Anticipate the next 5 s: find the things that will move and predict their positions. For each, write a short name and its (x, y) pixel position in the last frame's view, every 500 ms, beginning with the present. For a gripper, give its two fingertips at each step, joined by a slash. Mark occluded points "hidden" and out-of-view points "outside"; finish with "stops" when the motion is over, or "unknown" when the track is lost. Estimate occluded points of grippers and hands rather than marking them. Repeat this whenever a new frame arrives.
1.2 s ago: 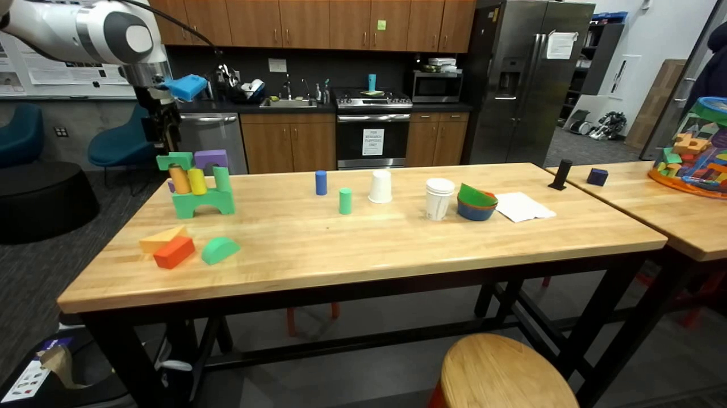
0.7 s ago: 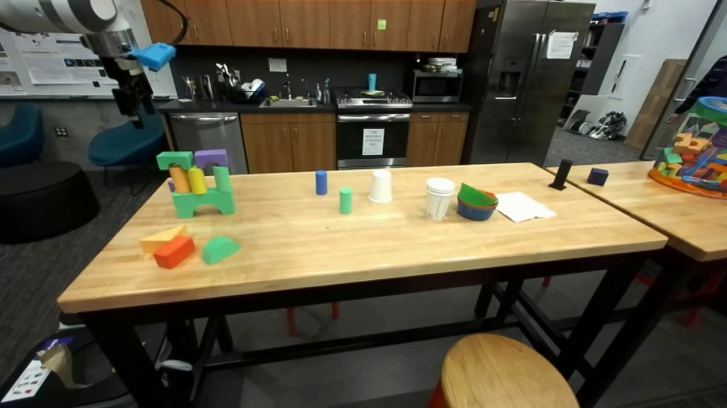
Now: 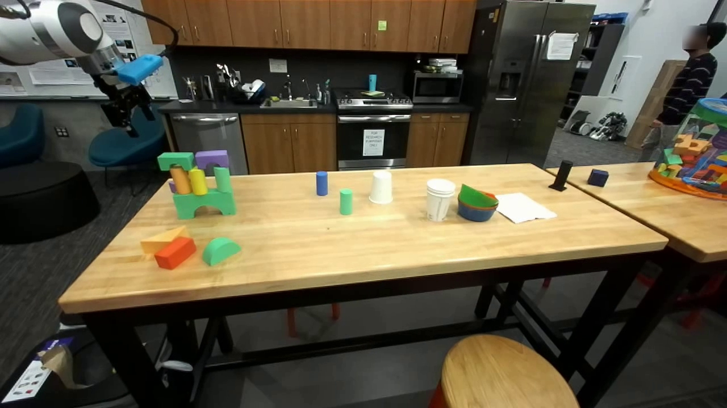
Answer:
gripper: (152, 120)/(137, 136) (165, 109)/(144, 126) (172, 98)/(151, 117) (180, 101)/(155, 118) (219, 96)/(193, 112) (230, 95)/(201, 111) (206, 115)/(178, 129) (205, 118)/(178, 132) (214, 114)/(190, 128) (218, 96)/(193, 113) (213, 111)/(183, 125)

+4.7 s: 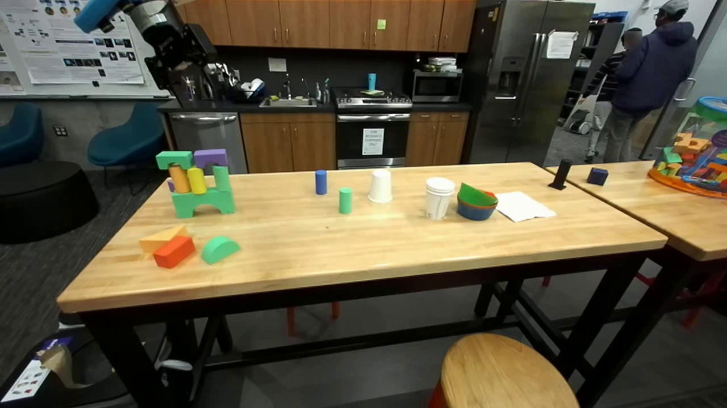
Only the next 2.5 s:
gripper: (217, 91)/(190, 108) (216, 137)/(187, 149) (222, 164)/(192, 175) (216, 166)/(185, 174) (215, 162)/(173, 165) (216, 161)/(170, 166)

